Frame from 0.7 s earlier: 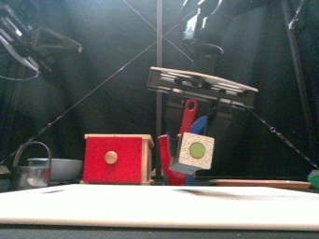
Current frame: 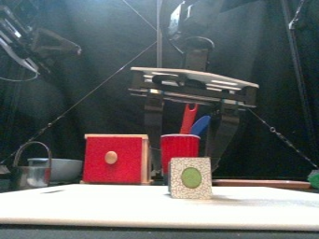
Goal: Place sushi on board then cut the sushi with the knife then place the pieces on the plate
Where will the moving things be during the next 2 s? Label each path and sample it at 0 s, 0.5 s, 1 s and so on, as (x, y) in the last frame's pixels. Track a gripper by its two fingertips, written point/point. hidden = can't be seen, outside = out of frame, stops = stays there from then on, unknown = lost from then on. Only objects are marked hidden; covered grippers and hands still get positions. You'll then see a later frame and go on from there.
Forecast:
left gripper: (80, 49)/(79, 53) (80, 50)/(79, 53) (82, 52)/(81, 55) (86, 56)/(85, 59) (88, 58)/(87, 62)
right gripper: (156, 171)/(211, 172) (177, 115)/(212, 121) (215, 106)/(225, 110) (205, 107)/(208, 107) (194, 113)/(196, 113)

